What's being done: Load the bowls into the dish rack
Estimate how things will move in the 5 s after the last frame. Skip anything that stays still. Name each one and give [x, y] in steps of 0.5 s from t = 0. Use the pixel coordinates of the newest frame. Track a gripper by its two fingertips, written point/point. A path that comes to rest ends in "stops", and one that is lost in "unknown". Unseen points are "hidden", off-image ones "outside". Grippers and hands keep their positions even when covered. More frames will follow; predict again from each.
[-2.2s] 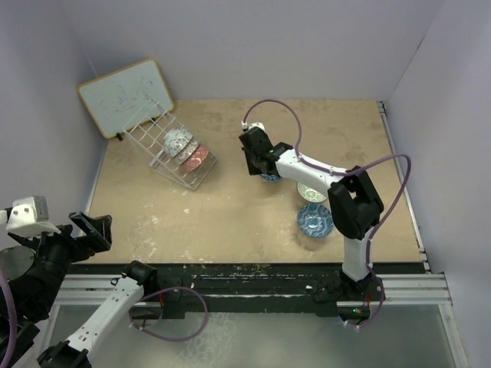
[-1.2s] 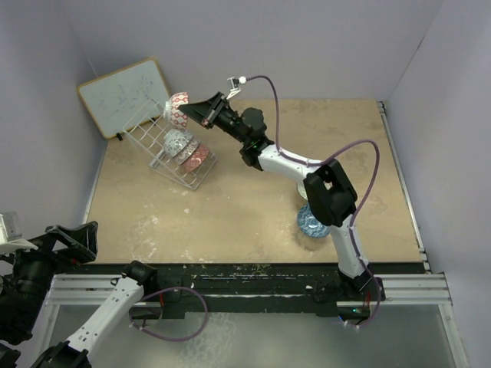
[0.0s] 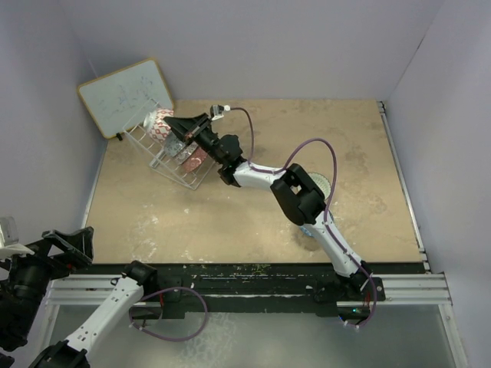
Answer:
red and white diamond-patterned bowl: [160, 125] [163, 133] [165, 131] [168, 133] stops
robot's left gripper: [52, 237]/[90, 228] [51, 237]/[88, 228] [50, 237]/[87, 228] [50, 237]/[86, 228] [50, 237]/[86, 228] [51, 237]/[86, 228] [50, 238]/[86, 228] [48, 239]/[83, 229] [44, 237]/[80, 227] stops
robot's right gripper: [165, 119]/[165, 119] [168, 126]/[168, 126] [169, 125]/[169, 125] [170, 125]/[170, 128] [173, 127]/[173, 131] [178, 128]/[180, 134] [186, 128]/[188, 133] [207, 132]/[219, 140] [254, 145]/[281, 150] [288, 168]/[306, 171] [293, 183]/[304, 184]

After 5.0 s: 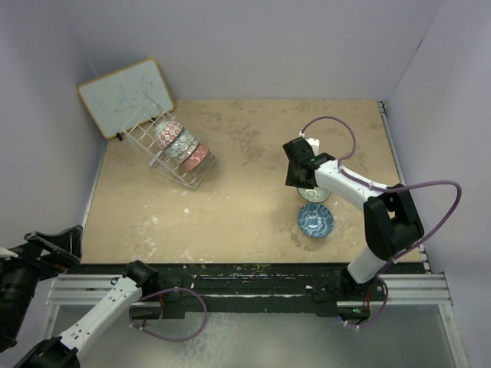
pale green patterned bowl: [314, 189] [315, 189] [319, 189] [288, 164] [234, 124] [175, 99] [160, 105] [150, 114] [153, 121] stops
robot's left gripper: [44, 236]/[79, 226] [44, 238]/[78, 228] [44, 239]/[77, 228] [45, 238]/[78, 227] [47, 236]/[80, 226] [46, 232]/[80, 222] [52, 230]/[86, 222] stops
robot's right gripper: [293, 183]/[304, 184] [297, 186]/[302, 187] [303, 184]/[303, 184] [292, 170]/[292, 170] [232, 123]/[232, 123] [179, 93]/[179, 93] [160, 102]/[160, 102] [156, 110]/[156, 110] [158, 115]/[158, 115] stops

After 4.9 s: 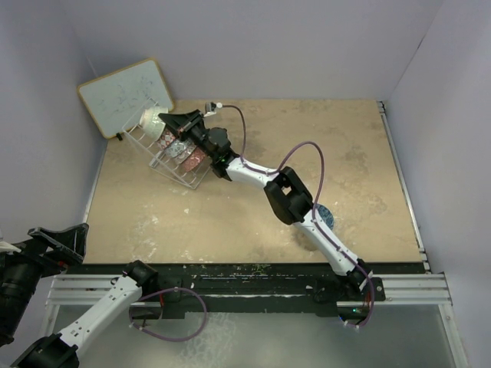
blue bowl with dotted white exterior: [315, 220] [315, 220] [315, 220] [315, 220] [315, 220] [315, 220] [315, 220] [315, 220] [315, 220] [316, 221] [302, 209]
robot's left gripper: [51, 233]/[85, 224] [51, 233]/[85, 224] [48, 234]/[82, 225] [48, 234]/[81, 225] [48, 234]/[81, 225] [46, 234]/[80, 225] [47, 232]/[80, 224] [63, 222]/[96, 214] [63, 221]/[96, 214] [62, 222]/[95, 215] [60, 227]/[93, 219]
robot's right gripper: [159, 117]/[159, 118] [159, 118]/[159, 118] [160, 120]/[160, 121] [161, 120]/[163, 125] [166, 124]/[169, 130] [176, 129]/[180, 135] [220, 139]/[241, 147] [269, 203]/[296, 205] [289, 216]/[307, 219] [294, 221]/[301, 222] [299, 217]/[300, 217]

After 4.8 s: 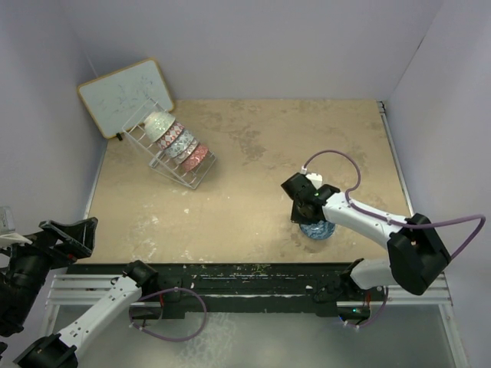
blue bowl with dotted white exterior: [318, 223] [277, 187] [219, 129] [176, 118] [148, 109] [150, 108] [149, 112] [147, 115] [147, 116] stops
robot's left gripper: [61, 226]/[94, 218] [59, 228]/[92, 220] [53, 230]/[86, 222] [50, 231]/[83, 223] stops
robot's right gripper: [298, 221]/[299, 221] [277, 199]/[277, 199] [217, 127]/[217, 127] [167, 88]/[167, 88] [152, 106]/[152, 106] [154, 106]/[154, 106] [151, 108]/[151, 109] [150, 110]/[150, 111] stops

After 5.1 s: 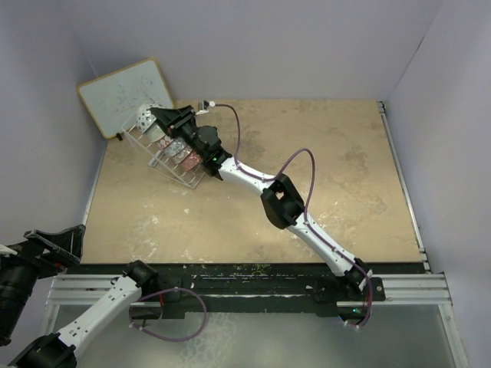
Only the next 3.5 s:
robot's left gripper: [48, 234]/[81, 225] [46, 235]/[80, 226] [45, 235]/[78, 226] [43, 235]/[76, 227] [61, 227]/[95, 218] [123, 196]/[156, 192] [139, 184]/[172, 177] [136, 186]/[168, 178]
robot's right gripper: [152, 109]/[152, 113] [153, 110]/[154, 116] [156, 113]/[158, 119] [163, 118]/[165, 125] [173, 120]/[177, 126] [211, 136]/[224, 139] [256, 166]/[283, 166] [265, 177]/[292, 177]

